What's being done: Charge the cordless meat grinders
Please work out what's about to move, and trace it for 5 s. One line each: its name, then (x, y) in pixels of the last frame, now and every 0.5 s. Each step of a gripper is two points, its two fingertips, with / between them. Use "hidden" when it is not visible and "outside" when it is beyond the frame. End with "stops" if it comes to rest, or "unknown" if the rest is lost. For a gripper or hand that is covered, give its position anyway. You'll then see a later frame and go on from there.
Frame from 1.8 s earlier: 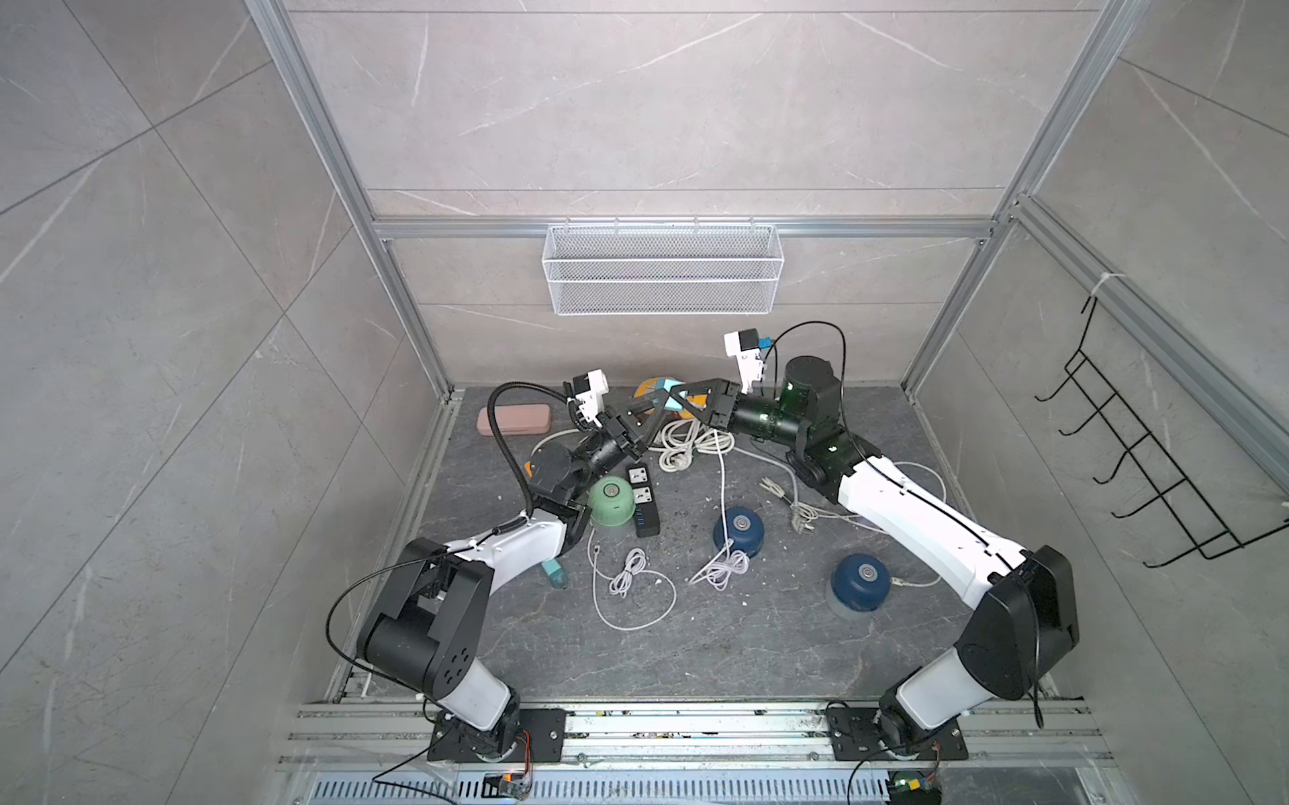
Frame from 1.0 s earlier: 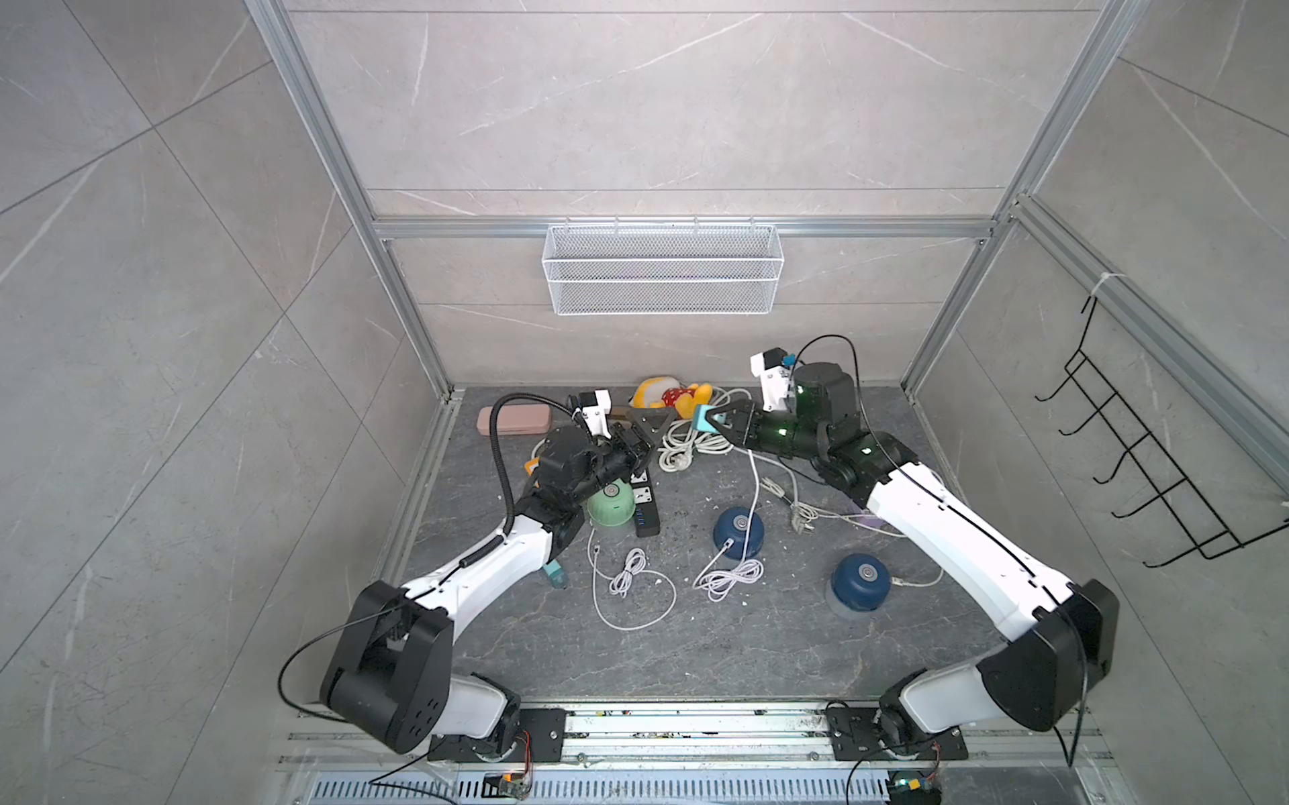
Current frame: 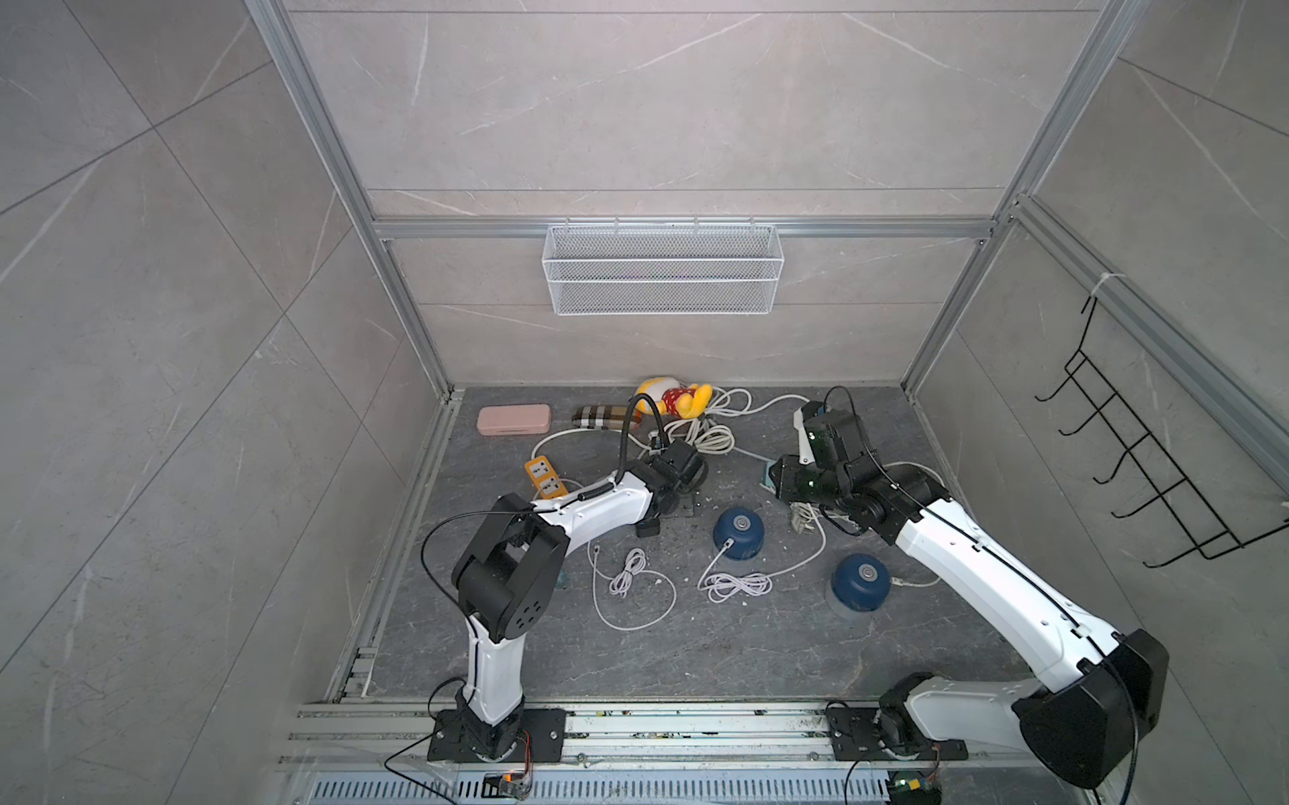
black power strip: (642, 499) (646, 501) (644, 503) (648, 503) (656, 504) (670, 505) (668, 505) (667, 505) (686, 518) stops
robot's left gripper: (646, 505)/(690, 501) (637, 512)/(681, 509) (625, 514)/(668, 511) (622, 515)/(662, 512) (654, 516)/(691, 514) (654, 512)/(698, 512) (642, 514)/(683, 514) (650, 526)/(672, 525) (678, 544)/(705, 545) (656, 532)/(700, 533) (597, 504)/(650, 498)
robot's right gripper: (772, 472)/(786, 473) (766, 475)/(780, 476) (764, 476)/(777, 477) (762, 477)/(775, 478) (762, 477)/(775, 478) (762, 477)/(775, 478) (763, 478)/(776, 479) (764, 478)/(777, 479) (763, 479)/(776, 480) (750, 466)/(762, 466) (696, 481)/(709, 480)

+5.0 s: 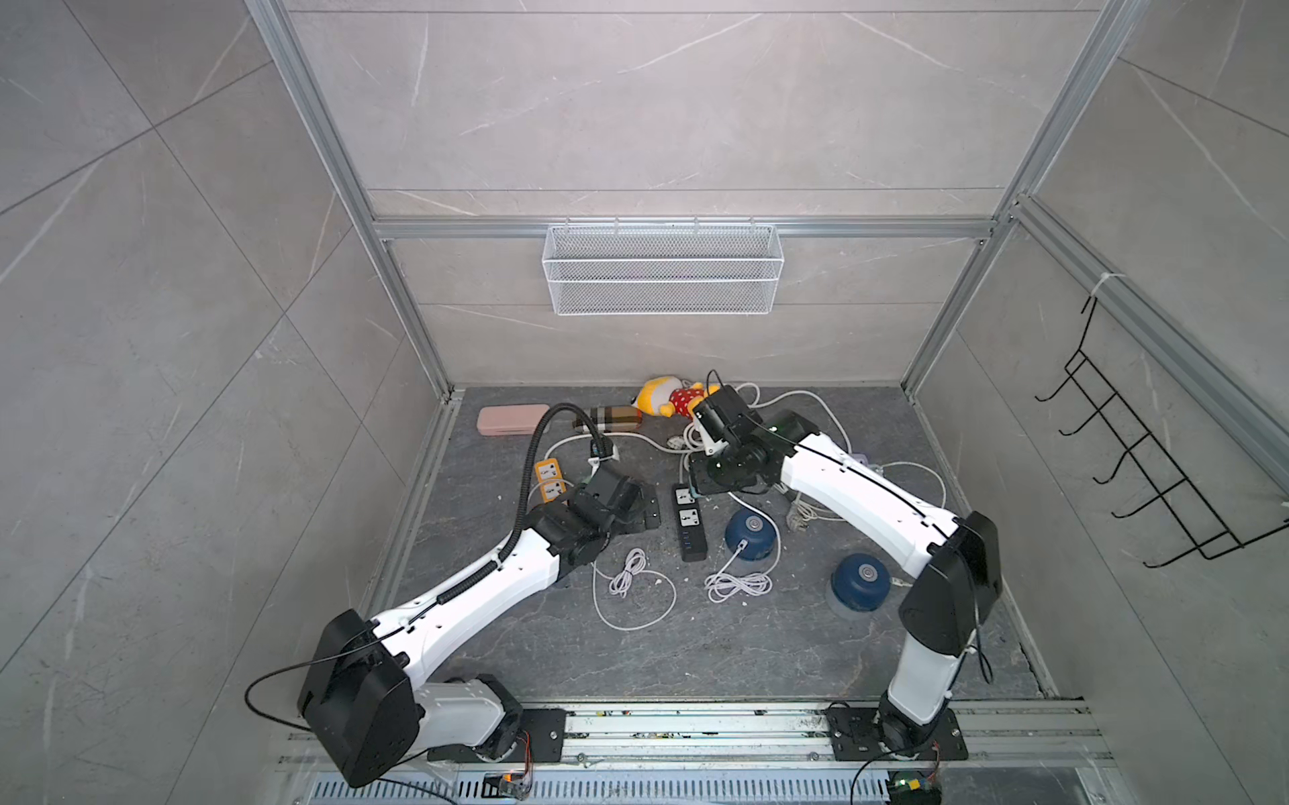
teal charger plug: hidden (695, 509) (695, 514) (695, 517) (705, 511) (726, 495) (725, 493) (725, 493) hidden hidden hidden
black power strip: (689, 521) (689, 521) (690, 520) (691, 519) (699, 515) (718, 505) (717, 505) (717, 505) (717, 505) (717, 505) hidden
robot's left gripper: (597, 504)/(650, 498) (580, 531)/(630, 521) (578, 531)/(628, 520) (577, 530)/(626, 519) (561, 526)/(611, 512) (538, 516)/(587, 497) (558, 529)/(581, 520) (582, 581)/(603, 577) (589, 580)/(602, 577) (596, 584)/(597, 583) (618, 562)/(619, 562)
robot's right gripper: (696, 481)/(709, 480) (691, 500)/(704, 498) (694, 507)/(707, 504) (692, 507)/(704, 505) (702, 501)/(714, 499) (719, 491)/(734, 488) (704, 463)/(725, 460) (682, 483)/(699, 477) (690, 497)/(706, 491) (693, 494)/(709, 488) (688, 520)/(703, 516)

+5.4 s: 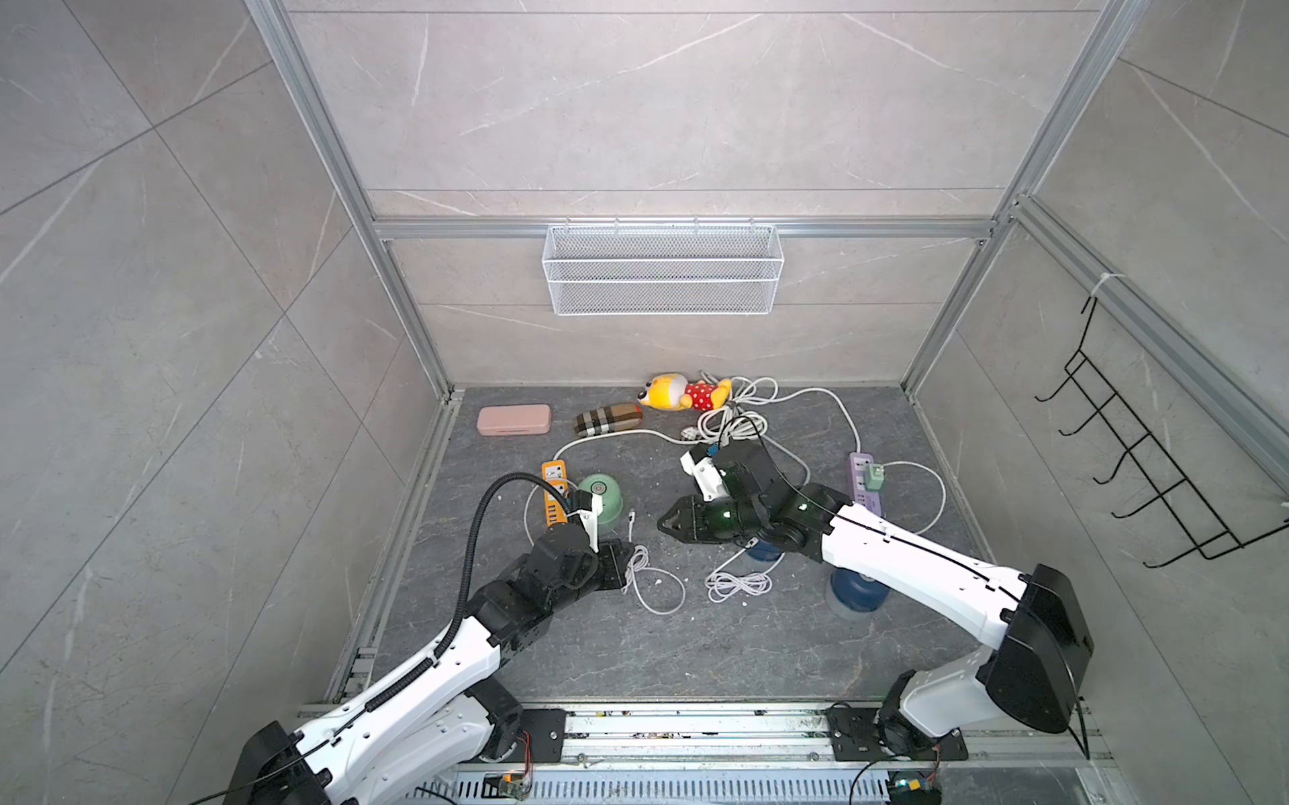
robot's left gripper: (631, 548)/(632, 548) (636, 541)/(637, 541) (636, 540)/(637, 540) (614, 532)/(649, 528) (659, 500)/(677, 493) (670, 490)/(679, 487) (676, 491)/(677, 490) (643, 478)/(645, 477) stops
robot's right gripper: (658, 526)/(671, 527) (633, 529)/(644, 530) (629, 527)/(630, 527) (649, 516)/(651, 516) (675, 514)/(676, 514) (671, 514)/(672, 515) (671, 514)/(672, 515) (661, 499)/(674, 494) (636, 505)/(651, 499) (632, 502)/(642, 497) (633, 502)/(638, 500)

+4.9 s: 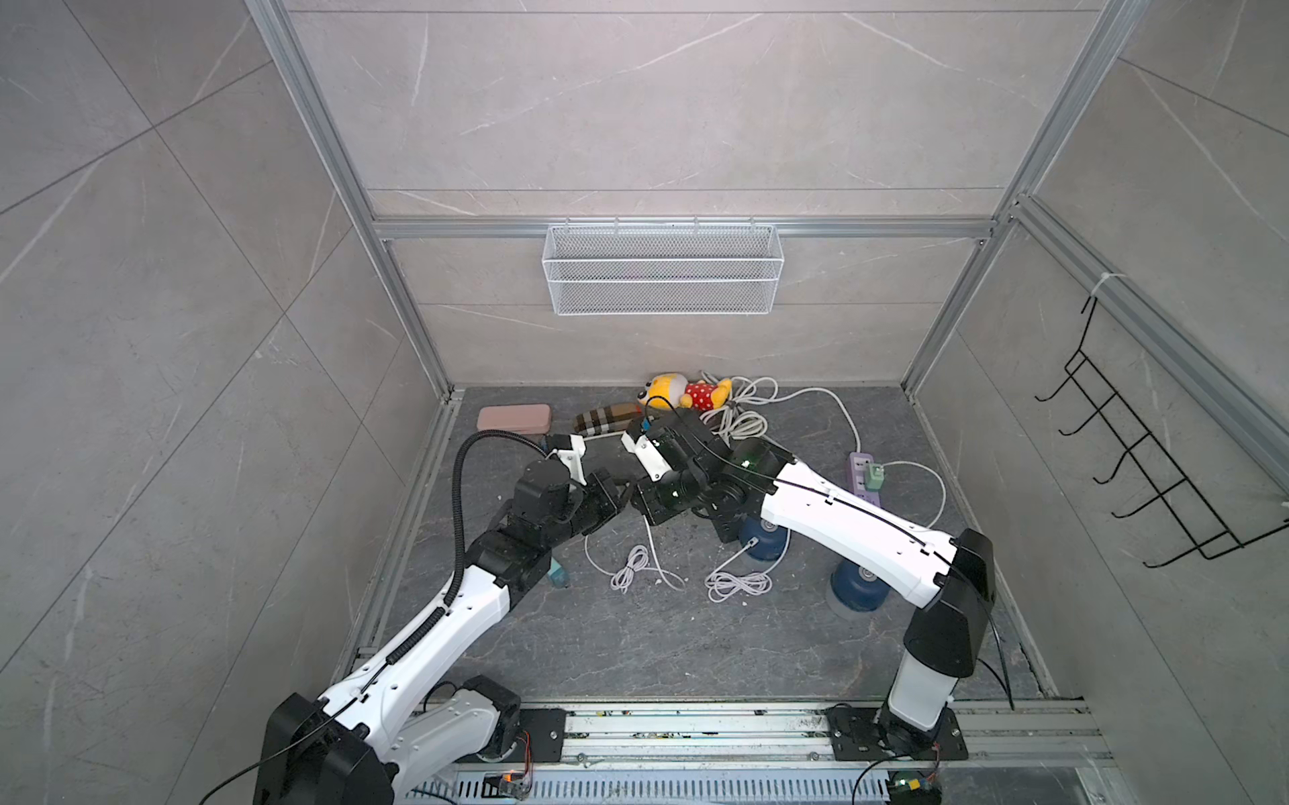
green meat grinder: hidden hidden (598, 499) (598, 499) (608, 499) (623, 514) (634, 519) (635, 518) (632, 517) (627, 515) (613, 506)
robot's left gripper: (634, 482)/(636, 481) (624, 492)/(641, 476) (574, 488)/(617, 467) (572, 498)/(614, 478) (584, 498)/(623, 477) (602, 519)/(639, 494) (612, 528)/(648, 502) (604, 538)/(641, 513) (579, 552)/(617, 532) (577, 572)/(616, 553) (577, 570)/(619, 557)
robot's right gripper: (633, 503)/(640, 499) (636, 500)/(639, 499) (669, 518)/(671, 517) (684, 525)/(686, 524) (683, 525)/(685, 524) (684, 526)/(687, 525) (686, 525)/(688, 524) (686, 524)/(688, 523) (663, 522)/(665, 521) (649, 519)/(651, 518) (630, 504)/(632, 503)

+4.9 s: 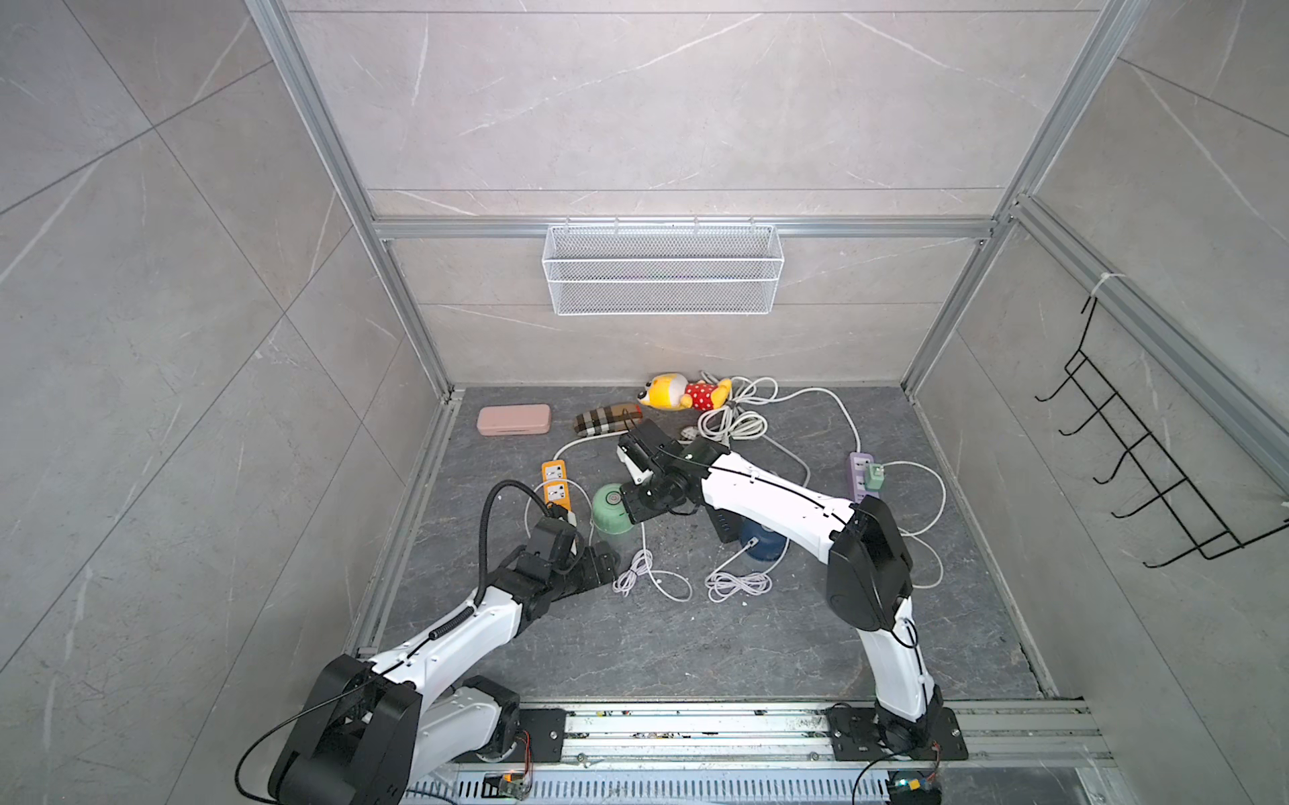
green meat grinder: (614, 507) (606, 503) (608, 503) (618, 493) (620, 493) (620, 493) (621, 492) (622, 491) (623, 489) (625, 487) (635, 481)
robot's left gripper: (577, 574)/(618, 559) (580, 551)/(622, 545) (592, 531)/(637, 536) (612, 521)/(657, 531) (594, 542)/(641, 551) (599, 519)/(644, 529) (598, 511)/(642, 521) (597, 506)/(641, 515) (603, 491)/(647, 501) (607, 490)/(647, 499) (619, 479)/(658, 501)
robot's right gripper: (634, 507)/(636, 506) (627, 491)/(630, 490) (664, 499)/(665, 499) (681, 499)/(683, 499) (682, 498)/(684, 498) (677, 497)/(679, 497) (662, 490)/(664, 490) (656, 492)/(658, 492) (659, 490)/(661, 489) (665, 495)/(667, 495) (693, 486)/(695, 486)

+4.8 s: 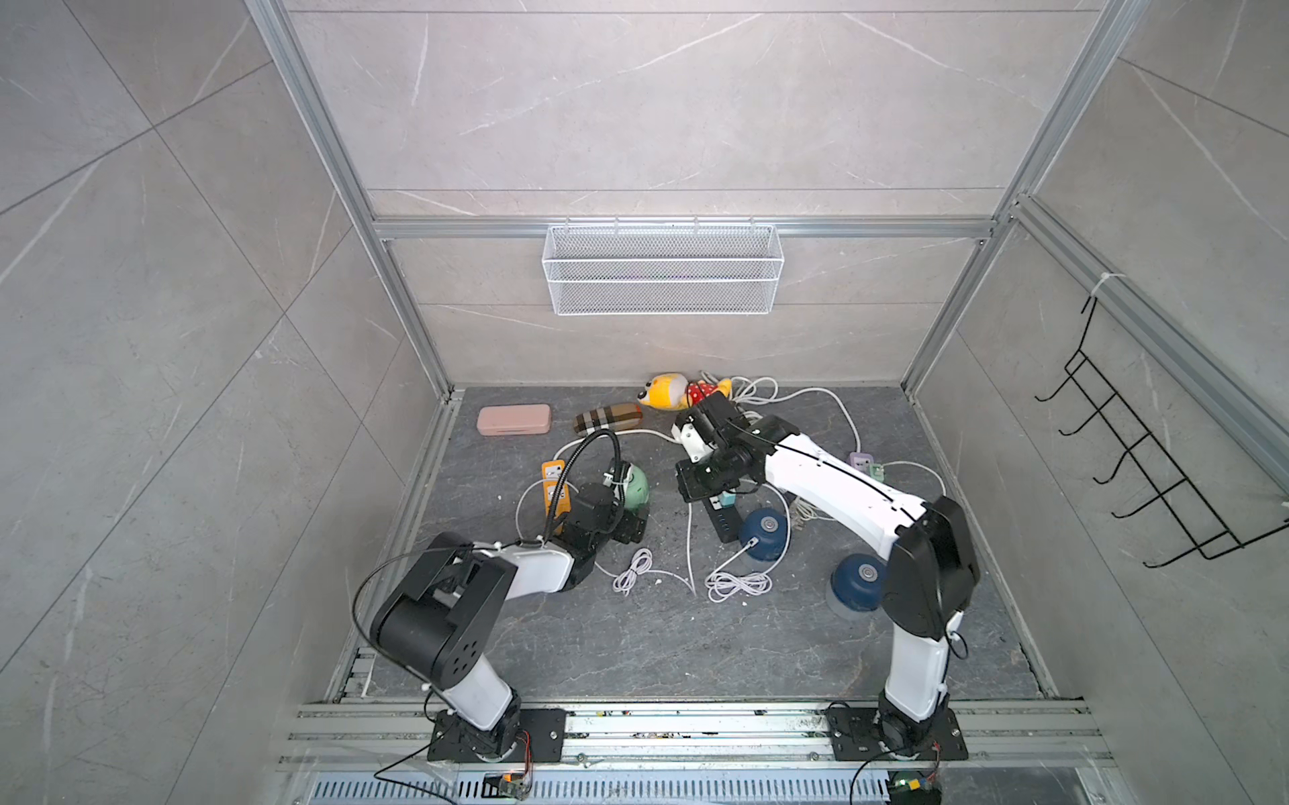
green meat grinder: (626, 485) (649, 475) (664, 472) (661, 471) (657, 469) (658, 471) (660, 471) (662, 471) (663, 477) (666, 485) (662, 498)
robot's left gripper: (609, 492)/(648, 507) (629, 470)/(666, 500) (641, 459)/(676, 494) (639, 460)/(674, 495) (636, 459)/(672, 493) (636, 462)/(672, 497) (638, 464)/(673, 499) (639, 466)/(673, 500) (638, 474)/(672, 507) (643, 480)/(676, 515) (637, 496)/(674, 527)
robot's right gripper: (682, 490)/(684, 490) (689, 505)/(691, 504) (688, 515)/(690, 514) (689, 513)/(692, 513) (687, 513)/(689, 513) (685, 513)/(687, 512) (687, 512)/(689, 511) (692, 508)/(694, 507) (691, 511)/(694, 510) (688, 507)/(690, 505) (719, 500)/(721, 499)

